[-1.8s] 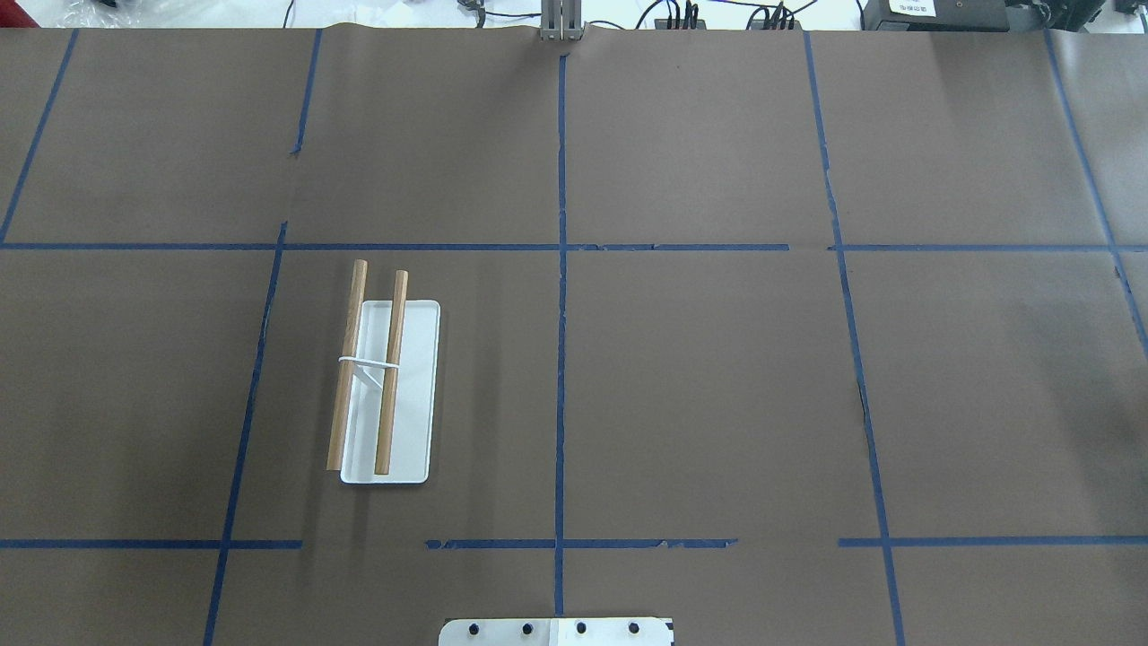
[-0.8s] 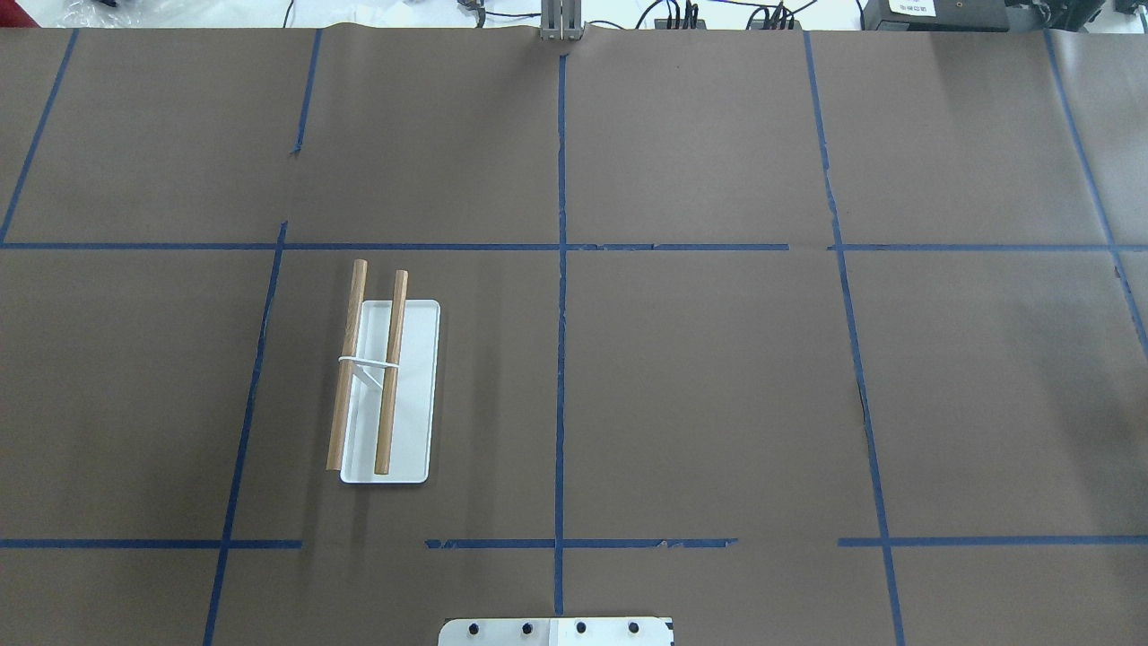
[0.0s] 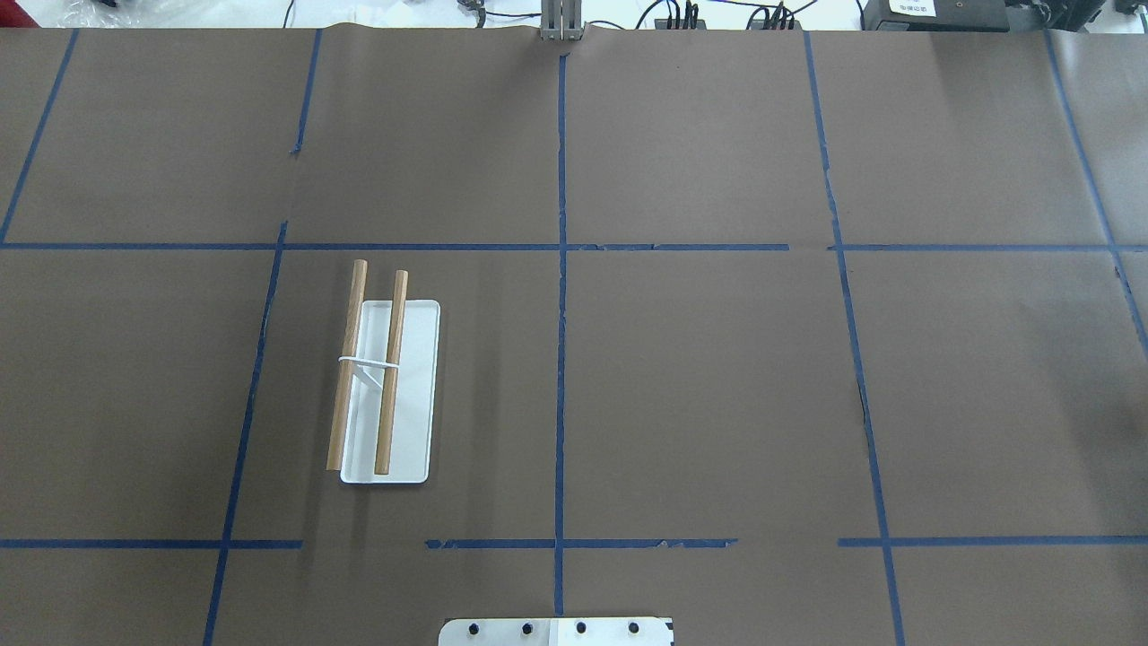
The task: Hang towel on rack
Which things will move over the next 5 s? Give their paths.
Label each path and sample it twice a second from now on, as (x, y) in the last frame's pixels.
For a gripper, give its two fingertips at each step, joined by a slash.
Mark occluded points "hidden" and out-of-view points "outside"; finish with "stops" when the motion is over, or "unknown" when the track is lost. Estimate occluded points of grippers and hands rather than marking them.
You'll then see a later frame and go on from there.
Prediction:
purple towel: hidden hidden hidden hidden hidden hidden hidden (957, 294) (736, 291) (639, 280) (596, 263)
robot's left gripper: outside outside outside outside outside outside outside outside (69, 163)/(125, 140) (352, 222)/(406, 164) (461, 293)/(508, 224)
robot's right gripper: outside outside outside outside outside outside outside (1042, 231)/(1042, 231) (789, 202)/(790, 203) (661, 184)/(661, 184) (620, 146)/(620, 146)

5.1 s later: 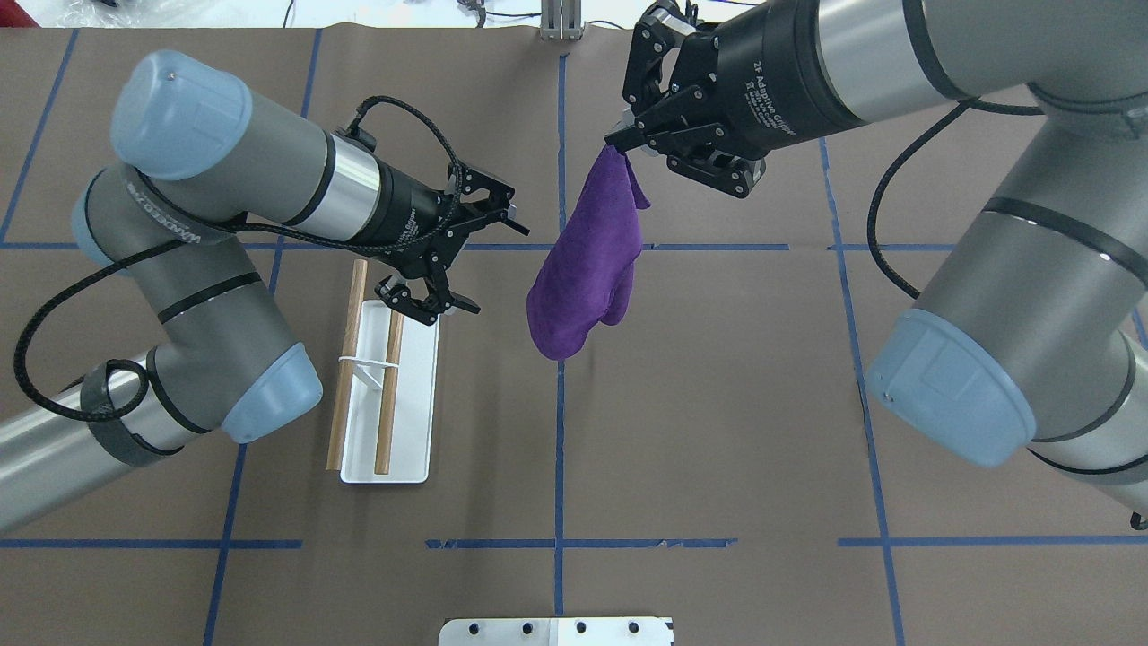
purple towel: (587, 260) (598, 249) (602, 250) (588, 265) (578, 273) (574, 271) (550, 279) (502, 300) (455, 317) (409, 330) (384, 332)
robot's left gripper: (477, 304)/(522, 234) (514, 335)/(557, 265) (525, 341)/(566, 270) (532, 338)/(573, 266) (536, 338)/(575, 265) (548, 326)/(573, 281) (550, 301)/(551, 299) (521, 274)/(522, 272) (447, 257)/(448, 255) (351, 291)/(352, 289) (291, 299)/(292, 297)
robot's right gripper: (615, 139)/(616, 140) (606, 130)/(606, 131) (601, 129)/(602, 129) (579, 150)/(580, 151) (557, 170)/(557, 170) (549, 166)/(549, 166) (576, 169)/(577, 170) (614, 149)/(659, 214) (672, 108)/(733, 204) (708, 118)/(769, 203) (778, 133)/(841, 199)

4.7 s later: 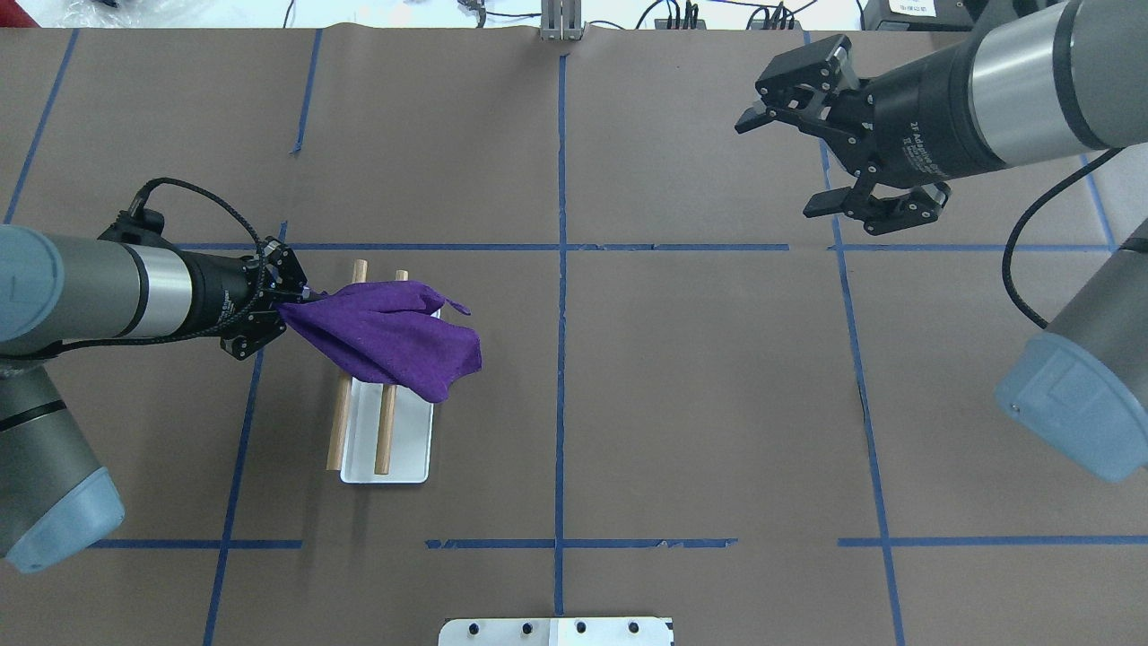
robot's left gripper: (317, 302)/(318, 300) (286, 297)/(286, 295) (285, 300)/(286, 297) (266, 324)/(291, 275) (173, 279)/(224, 235) outside/(70, 192) outside outside outside outside outside
robot's right gripper: (744, 127)/(806, 202) (786, 132)/(849, 196) (793, 133)/(856, 196) (796, 134)/(859, 196) (890, 152)/(959, 195) (1060, 161)/(1134, 181) outside outside outside outside outside

